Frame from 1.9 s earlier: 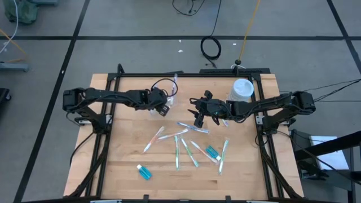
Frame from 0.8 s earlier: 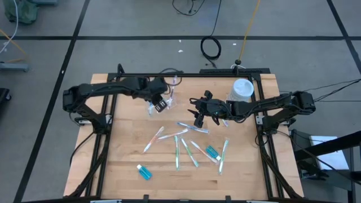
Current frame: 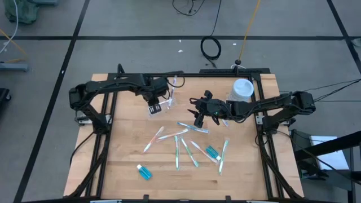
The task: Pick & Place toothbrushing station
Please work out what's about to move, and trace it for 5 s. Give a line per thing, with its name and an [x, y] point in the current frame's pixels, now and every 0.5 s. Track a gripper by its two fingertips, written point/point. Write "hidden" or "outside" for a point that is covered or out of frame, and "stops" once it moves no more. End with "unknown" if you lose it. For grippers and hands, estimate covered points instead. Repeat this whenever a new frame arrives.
orange toothbrush: [154, 139] [154, 139] [154, 139] [154, 139] [154, 139] [154, 139] [154, 137] [154, 133] [146, 101] [140, 93] [140, 92]
robot's left gripper: [153, 98]/[154, 102] [152, 96]/[154, 101] [151, 97]/[152, 103] [144, 93]/[146, 101] [149, 114]/[152, 121] [155, 127]/[159, 132] [156, 128]/[159, 132] [160, 127]/[160, 127] [147, 90]/[148, 90] [139, 86]/[139, 86] [140, 87]/[141, 87]
robot's right gripper: [188, 109]/[190, 103] [188, 109]/[190, 103] [188, 109]/[190, 103] [187, 113]/[189, 106] [190, 122]/[190, 116] [192, 123]/[193, 117] [192, 123]/[192, 117] [192, 122]/[192, 116] [186, 113]/[188, 107] stops

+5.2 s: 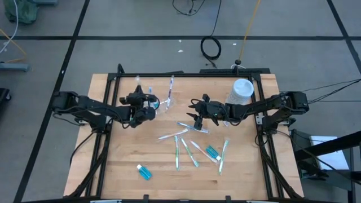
orange toothbrush: [140, 92] [143, 92] [146, 94] hidden [143, 96] [143, 95] [143, 93] [142, 88] [142, 85] [143, 91] [145, 98]
robot's left gripper: [139, 85]/[140, 85] [147, 88]/[148, 88] [145, 87]/[150, 89] [143, 83]/[148, 85] [138, 79]/[143, 80] [146, 85]/[150, 86] [146, 85]/[148, 86] [146, 85]/[146, 85] [142, 74]/[142, 74] [145, 81]/[145, 81] [140, 92]/[140, 92]

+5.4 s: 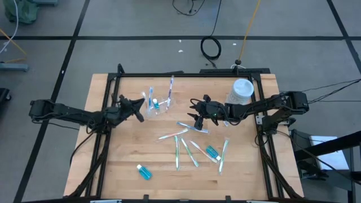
blue toothbrush: [193, 127] [193, 127] [193, 127] [193, 127] [193, 127] [194, 128] [187, 124] [178, 111] [176, 94] [171, 98] [171, 100]
robot's left gripper: [145, 99]/[145, 99] [143, 99]/[146, 102] [151, 109]/[152, 113] [150, 115]/[150, 119] [150, 114]/[150, 118] stops
robot's right gripper: [187, 113]/[189, 107] [190, 115]/[193, 109] [195, 118]/[197, 112] [195, 128]/[196, 123] [200, 133]/[200, 127] [203, 133]/[203, 129] [195, 126]/[194, 125] [187, 109]/[187, 108] [188, 87]/[188, 87] [177, 94]/[176, 94] [173, 99]/[171, 98]

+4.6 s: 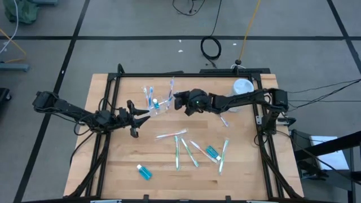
robot's left gripper: [149, 111]/[150, 117] [149, 111]/[150, 117] [149, 112]/[150, 116] [151, 127]/[150, 132] [154, 145]/[153, 153] [144, 158]/[141, 167] [142, 161]/[139, 169] [141, 163]/[137, 170] [139, 161]/[136, 166] [144, 160]/[140, 165] [144, 163]/[140, 167]
robot's right gripper: [174, 95]/[173, 95] [172, 101]/[170, 99] [167, 103]/[167, 97] [168, 106]/[170, 100] [171, 116]/[172, 110] [171, 119]/[172, 113] [171, 128]/[171, 121] [171, 130]/[171, 123] stops

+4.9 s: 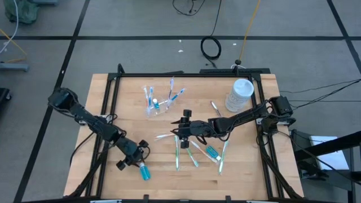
blue mouthwash bottle: [144, 172] [145, 172] [146, 169] [152, 156] [157, 143] [161, 133] hidden hidden hidden hidden hidden
robot's left gripper: [144, 163]/[139, 167] [144, 164]/[140, 168] [145, 164]/[140, 168] [145, 164]/[142, 167] [151, 157]/[148, 160] [161, 118]/[159, 122] [158, 93]/[155, 95] [158, 91]/[154, 93] [158, 93]/[154, 95] stops
robot's right gripper: [171, 130]/[171, 124] [171, 130]/[171, 124] [171, 130]/[171, 124] [171, 130]/[171, 124] [174, 130]/[175, 124] [187, 133]/[188, 127] stops

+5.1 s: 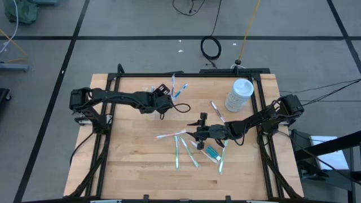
robot's left gripper: [160, 91]/[156, 95] [161, 93]/[157, 99] [155, 92]/[156, 101] [150, 111]/[151, 119] [171, 130]/[171, 138] [173, 138]/[178, 141] [177, 133]/[181, 136] [180, 136]/[180, 136] [182, 136]/[182, 137] [179, 135]/[179, 135] [178, 128]/[179, 132]

